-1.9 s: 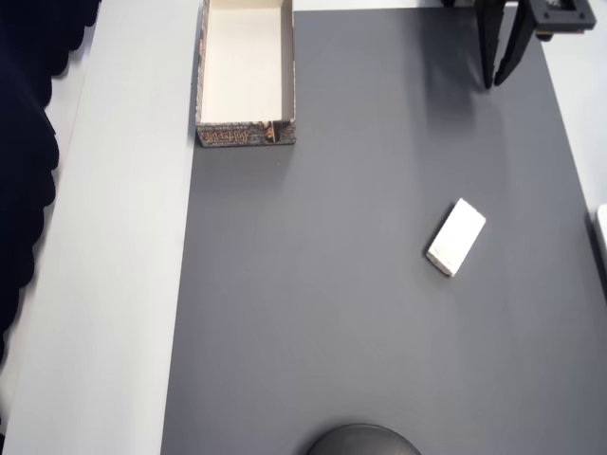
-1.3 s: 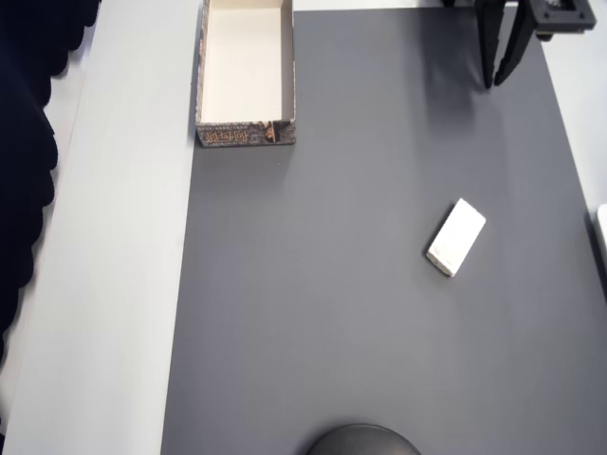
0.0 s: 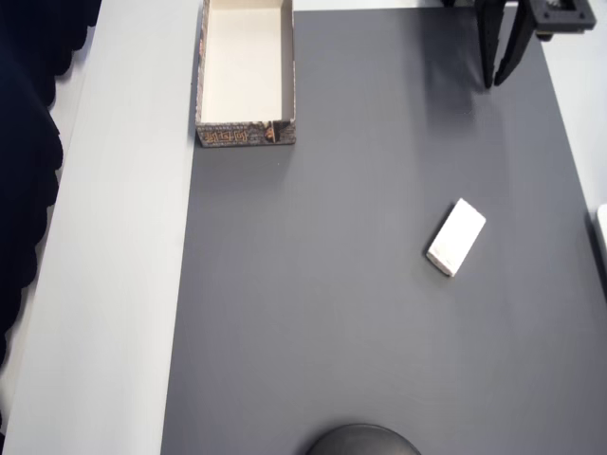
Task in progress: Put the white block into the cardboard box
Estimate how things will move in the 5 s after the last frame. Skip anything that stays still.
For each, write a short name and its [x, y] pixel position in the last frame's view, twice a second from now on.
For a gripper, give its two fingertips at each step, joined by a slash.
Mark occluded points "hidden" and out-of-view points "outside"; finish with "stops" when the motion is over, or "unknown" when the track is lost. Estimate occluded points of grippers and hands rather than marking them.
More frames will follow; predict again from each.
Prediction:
black robot gripper: [487, 88]/[496, 85] [487, 88]/[496, 85] [485, 88]/[494, 85] [493, 93]/[503, 90] [501, 98]/[511, 96] [501, 120]/[511, 119] [488, 169]/[498, 168] [474, 218]/[485, 218] [462, 212]/[472, 213] [457, 204]/[466, 208] [454, 205]/[463, 211]

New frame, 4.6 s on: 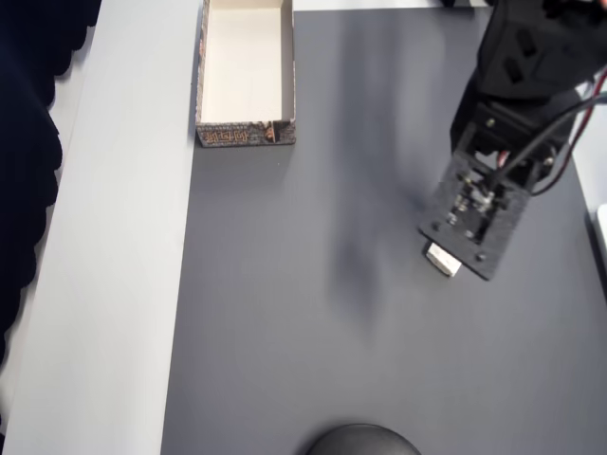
black robot gripper: [456, 202]/[466, 207] [453, 206]/[463, 212] [450, 210]/[460, 217] [447, 208]/[496, 246] [440, 205]/[503, 248] [438, 210]/[499, 251] [437, 215]/[495, 254] [436, 221]/[492, 256] [437, 226]/[488, 260] [437, 227]/[476, 259] [440, 227]/[469, 249]

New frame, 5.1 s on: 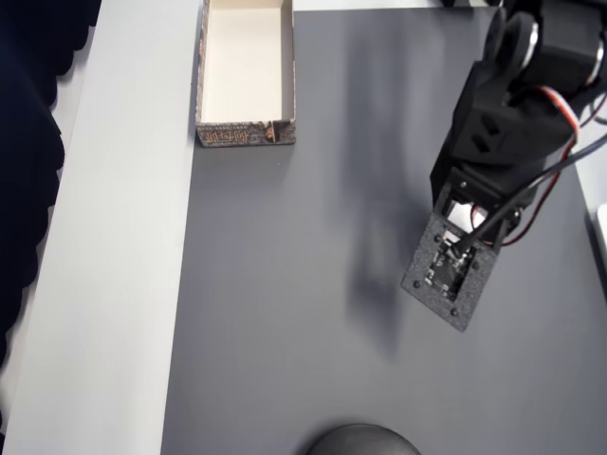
white block: [455, 234] [454, 220] [452, 206] [432, 134] [387, 68] [321, 32] [281, 31] [261, 36] [248, 37] stops
black robot gripper: [441, 227]/[468, 247] [439, 213]/[466, 233] [438, 199]/[465, 219] [416, 130]/[444, 150] [371, 63]/[400, 85] [307, 19]/[335, 43] [268, 18]/[293, 42] [250, 23]/[273, 47] [236, 26]/[261, 47] [232, 31]/[261, 40] [232, 40]/[262, 40]

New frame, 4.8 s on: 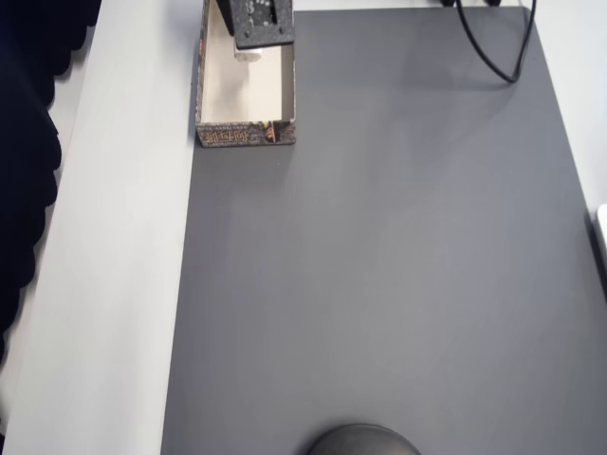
white block: [249, 32] [248, 44] [247, 57] [246, 67] [242, 73] stops
black robot gripper: [232, 35]/[263, 35] [232, 47]/[262, 47] [232, 59]/[261, 58] [230, 69]/[261, 68] [225, 71]/[274, 69] [222, 71]/[279, 71] [220, 27]/[276, 36] [289, 13]/[329, 19] [412, 48]/[424, 48] [497, 64]/[508, 62] [510, 53]/[520, 51]

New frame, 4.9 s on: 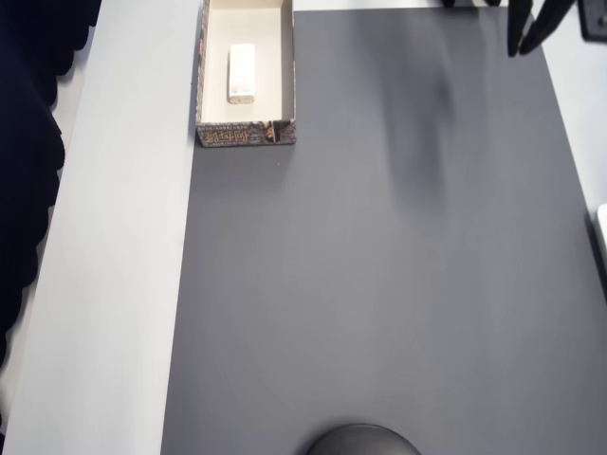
black robot gripper: [511, 56]/[522, 54] [503, 42]/[512, 39] [493, 51]/[503, 48] [492, 65]/[502, 62] [491, 79]/[500, 76] [488, 90]/[498, 87] stops

